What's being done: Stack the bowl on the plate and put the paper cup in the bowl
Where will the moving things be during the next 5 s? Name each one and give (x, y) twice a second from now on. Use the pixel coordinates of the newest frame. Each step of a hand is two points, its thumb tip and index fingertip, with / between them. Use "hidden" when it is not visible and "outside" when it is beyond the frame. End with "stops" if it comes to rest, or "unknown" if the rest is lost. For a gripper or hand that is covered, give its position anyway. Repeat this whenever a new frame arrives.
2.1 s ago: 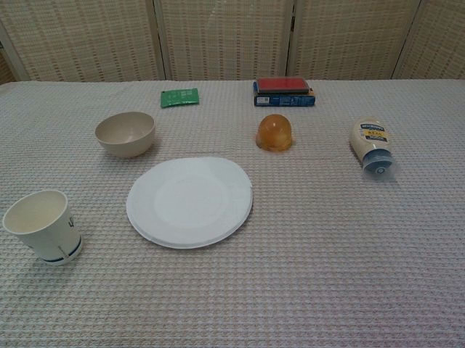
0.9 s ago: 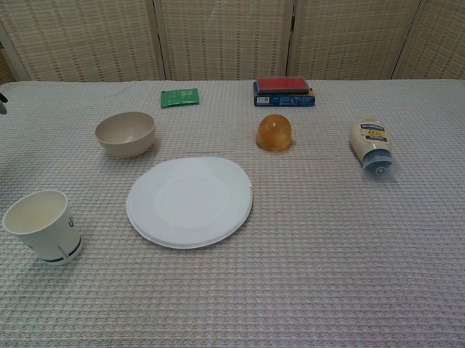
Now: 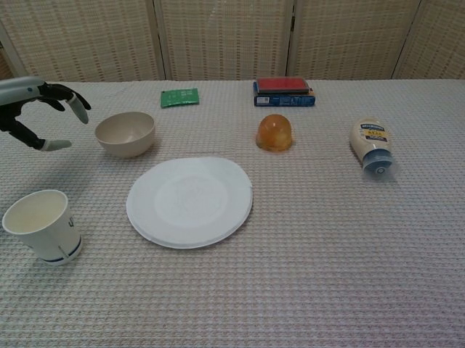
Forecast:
beige bowl: (126, 134) (125, 134) (125, 134) (127, 135) (132, 134) (130, 123) (136, 113) (153, 113) (167, 125) (179, 147) (182, 163)
five-fingered robot hand: (71, 144)/(86, 123) (91, 147)/(105, 129) (106, 150)/(114, 137) (115, 151)/(118, 140) (123, 151)/(120, 141) (121, 141)/(116, 132) (126, 136)/(120, 126) (144, 138)/(136, 129) (157, 154)/(150, 145) (167, 177)/(161, 167) (170, 191)/(165, 181)

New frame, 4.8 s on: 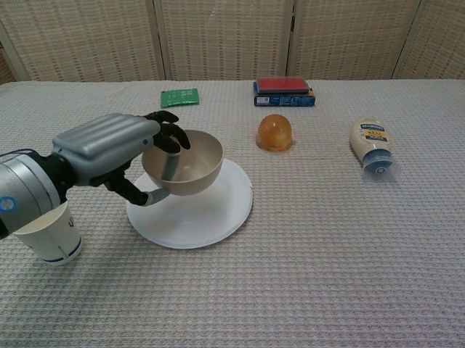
beige bowl: (183, 162) (180, 163) (161, 158) (166, 170) (170, 180) (177, 181) (180, 182) stops
five-fingered robot hand: (170, 191)/(166, 181) (169, 191)/(164, 181) (159, 185)/(154, 176) (162, 197)/(157, 187) (171, 209)/(166, 199) (179, 209)/(176, 199) (181, 203)/(184, 188) (131, 189)/(146, 155) (39, 201)/(70, 144) (12, 231)/(54, 168) (9, 238)/(57, 174)

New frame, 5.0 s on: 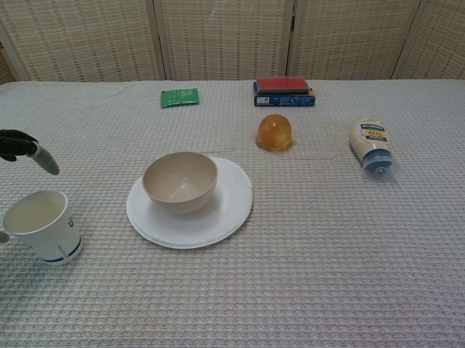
white paper cup: (46, 228) (46, 228) (44, 229) (42, 223) (35, 195) (59, 164) (109, 151) (151, 153) (179, 161) (188, 171) (179, 174)
five-fingered robot hand: (9, 238)/(57, 174) (18, 246)/(67, 185) (23, 247)/(62, 197) (23, 240)/(54, 196) (17, 209)/(45, 167) (43, 177)/(69, 135) (93, 162)/(119, 121) (137, 162)/(162, 124) (164, 169)/(188, 133) (175, 179)/(199, 144) (166, 181)/(191, 149)

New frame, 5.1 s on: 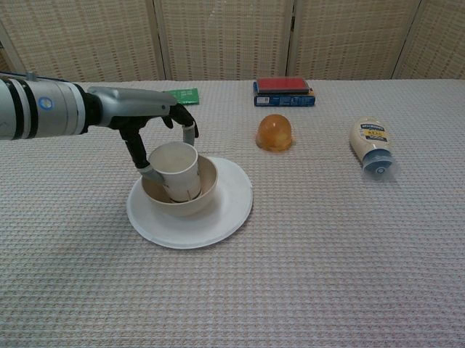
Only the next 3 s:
five-fingered robot hand: (163, 181)/(188, 149) (158, 192)/(183, 159) (166, 191)/(193, 154) (157, 185)/(193, 148) (132, 177)/(173, 130) outside outside

